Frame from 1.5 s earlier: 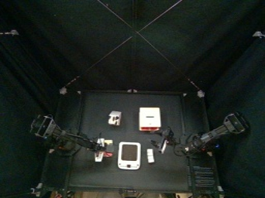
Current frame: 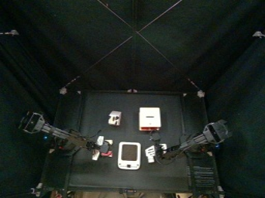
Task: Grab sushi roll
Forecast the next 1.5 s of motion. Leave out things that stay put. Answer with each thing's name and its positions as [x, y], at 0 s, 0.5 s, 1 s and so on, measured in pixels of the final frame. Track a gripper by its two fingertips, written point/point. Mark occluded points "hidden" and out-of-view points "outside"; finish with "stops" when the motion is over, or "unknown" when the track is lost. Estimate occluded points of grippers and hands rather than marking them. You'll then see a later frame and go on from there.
right gripper: [149, 140]/[158, 133] [149, 142]/[158, 139] [148, 144]/[158, 143] [148, 147]/[158, 146]

